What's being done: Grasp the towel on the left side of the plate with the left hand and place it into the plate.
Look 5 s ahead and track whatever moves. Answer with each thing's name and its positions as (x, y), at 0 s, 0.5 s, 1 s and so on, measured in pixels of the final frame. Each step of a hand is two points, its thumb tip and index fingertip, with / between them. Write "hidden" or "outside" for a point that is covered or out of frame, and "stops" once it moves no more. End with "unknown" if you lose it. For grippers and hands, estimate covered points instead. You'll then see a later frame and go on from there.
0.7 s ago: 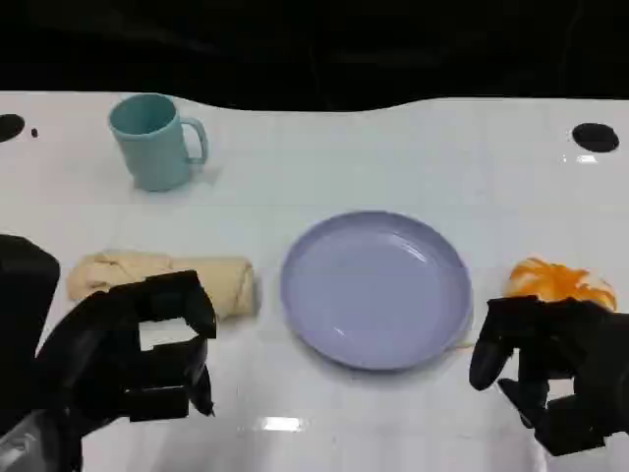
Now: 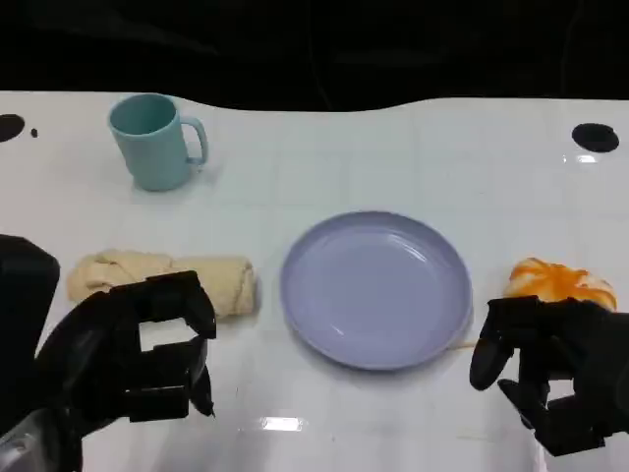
rolled beige towel: (162, 285) (162, 285) (162, 285) (162, 285) (162, 285) (161, 285) (161, 288) (167, 278) (202, 241) (291, 230) (350, 258)
left black robot hand: (201, 340)/(212, 335) (214, 334)/(224, 293) (227, 329)/(236, 251) (207, 308)/(225, 219) (184, 300)/(205, 217) (179, 306)/(197, 240) (181, 310)/(199, 261) (187, 300)/(206, 250) (220, 270)/(238, 212) (303, 264)/(324, 202) (357, 289)/(382, 231)
right black robot hand: (498, 381)/(478, 387) (497, 379)/(476, 387) (496, 378)/(475, 386) (495, 378)/(475, 385) (496, 380)/(475, 388) (497, 383)/(477, 391) (499, 385)/(478, 393) (497, 384)/(476, 392) (491, 384)/(471, 393) (489, 383)/(470, 392) (486, 384)/(465, 393)

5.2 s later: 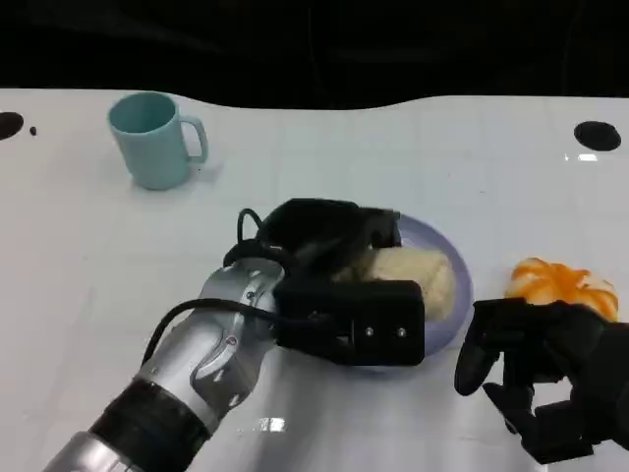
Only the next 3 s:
left black robot hand: (370, 304)/(394, 249) (371, 313)/(406, 238) (341, 287)/(385, 227) (286, 291)/(333, 255) (227, 323)/(257, 313) (200, 346)/(216, 346) (198, 348)/(211, 346)
right black robot hand: (484, 384)/(463, 393) (486, 384)/(465, 393) (487, 381)/(468, 389) (485, 379)/(464, 388) (488, 377)/(468, 386) (496, 375)/(477, 383) (502, 373)/(483, 382)

